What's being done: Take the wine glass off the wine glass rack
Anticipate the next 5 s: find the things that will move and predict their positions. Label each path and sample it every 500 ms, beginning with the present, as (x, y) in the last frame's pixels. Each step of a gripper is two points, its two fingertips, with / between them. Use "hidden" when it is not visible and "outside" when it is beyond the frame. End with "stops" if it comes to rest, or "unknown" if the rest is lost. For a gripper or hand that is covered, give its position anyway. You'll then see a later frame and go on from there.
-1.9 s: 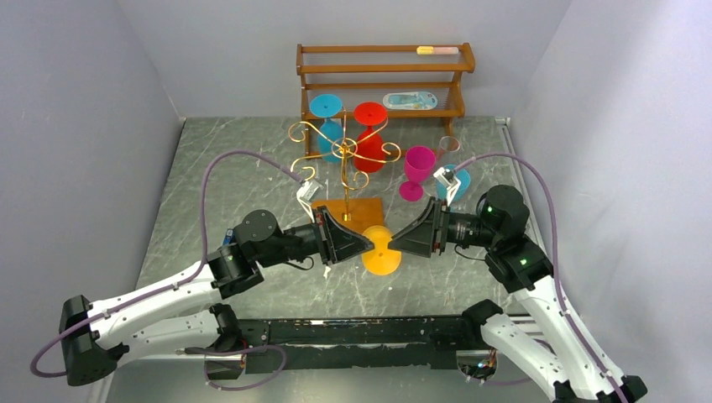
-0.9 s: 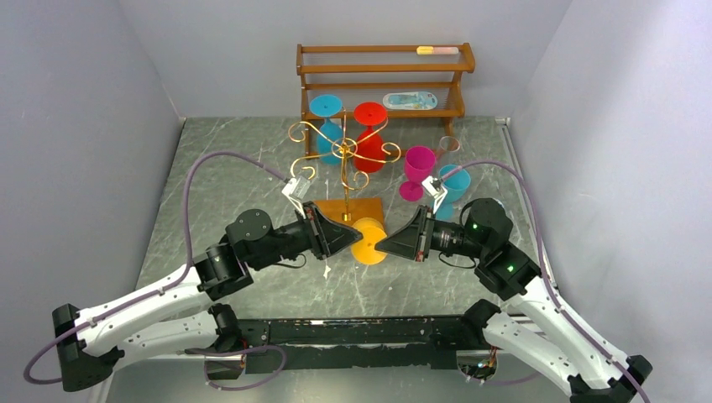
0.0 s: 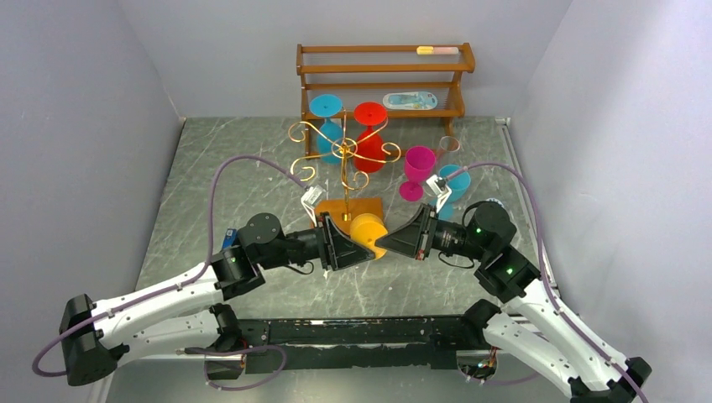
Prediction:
orange plastic wine glass: (368, 236) (366, 237) (366, 236) (368, 239) (364, 245) (362, 254) (367, 261) (373, 267) stops
robot's left gripper: (372, 252)/(374, 255) (369, 246)/(371, 248) (373, 249)/(373, 249) (371, 261)/(372, 262) (353, 287)/(353, 288) (347, 298)/(347, 299) (348, 305)/(348, 306) (349, 310)/(348, 312) stops
robot's right gripper: (376, 241)/(376, 241) (376, 243)/(376, 243) (376, 243)/(376, 243) (405, 209)/(414, 207) (403, 208)/(420, 211) (394, 200)/(403, 201) (402, 213)/(402, 212) (391, 229)/(391, 228) (375, 242)/(374, 241) stops

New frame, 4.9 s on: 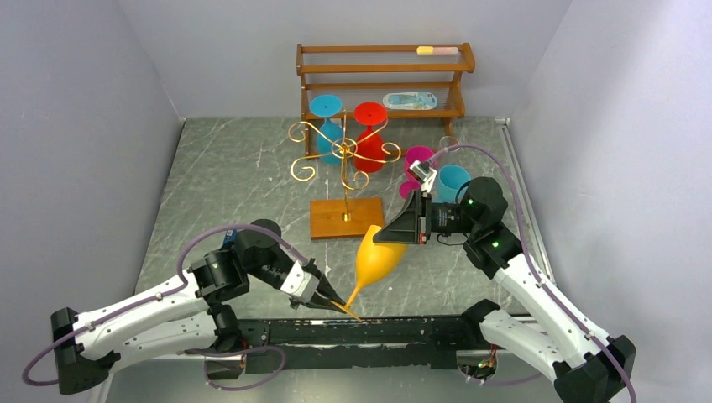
orange plastic wine glass: (374, 265) (374, 258) (386, 241) (416, 229) (429, 221) (426, 213) (423, 207) (423, 205) stops
robot's left gripper: (348, 308)/(347, 311) (353, 290)/(345, 312) (349, 265)/(341, 306) (344, 232)/(351, 274) (332, 225)/(344, 264) (316, 210)/(336, 245) (315, 213)/(334, 247) (312, 213)/(332, 248) (313, 216)/(333, 250) (315, 219)/(334, 252) (316, 214)/(338, 245)
robot's right gripper: (373, 237)/(373, 237) (373, 238)/(373, 237) (382, 224)/(382, 224) (431, 210)/(433, 210) (426, 198)/(428, 198) (420, 188)/(422, 188) (414, 192)/(416, 192) (412, 189)/(414, 189) (410, 186)/(412, 186) (410, 184)/(417, 184) (409, 173)/(418, 173)

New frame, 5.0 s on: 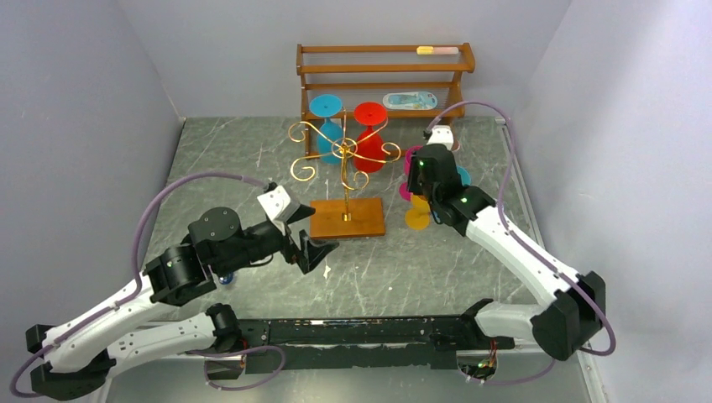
blue plastic wine glass: (328, 130) (328, 130) (328, 130) (328, 130) (330, 130) (329, 126) (326, 118) (326, 115) (327, 114) (329, 112) (334, 111)
robot's left gripper: (316, 211)/(338, 242) (314, 164)/(347, 188) (281, 112)/(312, 119) (299, 108)/(316, 108) (312, 108)/(321, 106) (319, 108)/(323, 107) (321, 105)/(321, 104) (324, 104)/(324, 103) (322, 99)/(322, 98) (321, 97)/(321, 97) (329, 98)/(329, 98)
robot's right gripper: (410, 173)/(419, 173) (423, 187)/(432, 189) (413, 214)/(421, 217) (417, 210)/(428, 214) (420, 209)/(431, 214) (425, 207)/(436, 213) (428, 207)/(439, 214) (431, 211)/(442, 218) (436, 212)/(447, 220) stops

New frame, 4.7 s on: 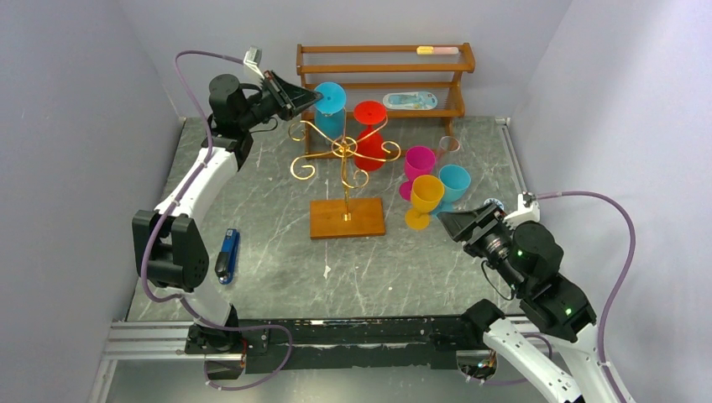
blue plastic wine glass: (329, 110) (336, 112) (335, 116) (331, 119) (328, 123) (328, 125) (324, 124) (312, 114) (279, 115) (239, 119) (262, 172)
robot's left gripper: (323, 97)/(323, 97) (331, 99)/(331, 99) (332, 105)/(332, 105) (328, 108)/(328, 108) (321, 110)/(321, 110) (321, 112)/(321, 112) (318, 111)/(318, 111) (304, 103)/(304, 103) (285, 92)/(285, 92) (239, 105)/(239, 105) (251, 168)/(251, 168)

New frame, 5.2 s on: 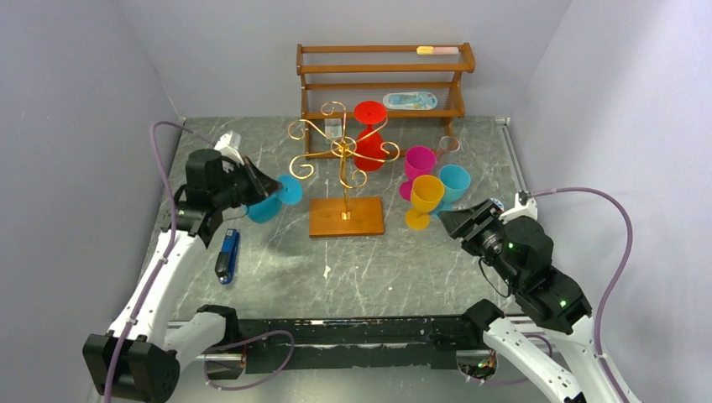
blue plastic wine glass: (273, 198) (303, 217) (335, 238) (359, 246) (368, 244) (370, 244) (373, 243) stops
robot's left gripper: (280, 185)/(280, 185) (302, 217)/(302, 217) (335, 237)/(336, 237) (357, 243)/(357, 243) (364, 243)/(364, 243) (366, 241)/(366, 241) (362, 245)/(367, 252) (369, 255)/(370, 259) (373, 256)/(373, 259) (374, 254)/(374, 256) (379, 256)/(379, 257)
robot's right gripper: (441, 212)/(453, 221) (440, 210)/(451, 218) (413, 213)/(425, 217) (383, 227)/(392, 227) (379, 239)/(383, 238) (377, 242)/(378, 242) (378, 237)/(378, 237) (381, 237)/(381, 237) (381, 240)/(382, 240) stops

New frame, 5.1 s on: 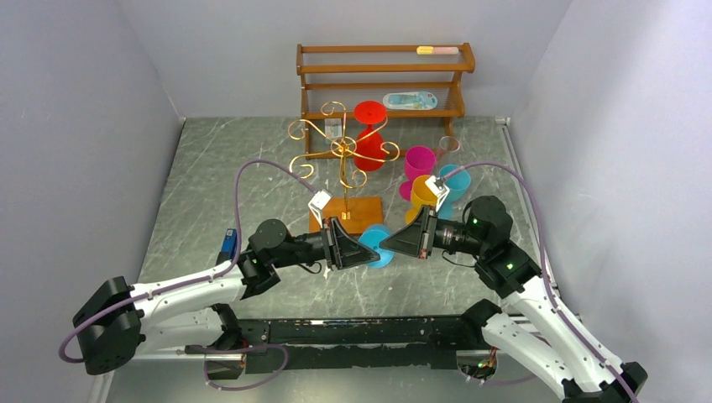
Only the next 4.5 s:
blue plastic wine glass: (376, 246) (377, 243) (377, 243) (372, 250) (367, 257) stops
robot's left gripper: (379, 256)/(379, 257) (380, 258)/(380, 258) (380, 262)/(380, 263) (365, 281)/(365, 282) (352, 299)/(352, 300) (344, 306)/(344, 307) (341, 303)/(341, 304) (338, 302)/(337, 303) stops
robot's right gripper: (381, 243)/(381, 243) (379, 241)/(383, 238) (407, 209)/(422, 211) (389, 214)/(405, 214) (373, 235)/(379, 226) (375, 245)/(375, 239) (374, 249)/(373, 243) (372, 245)/(371, 244) (371, 245)/(371, 245) (370, 239)/(372, 238)

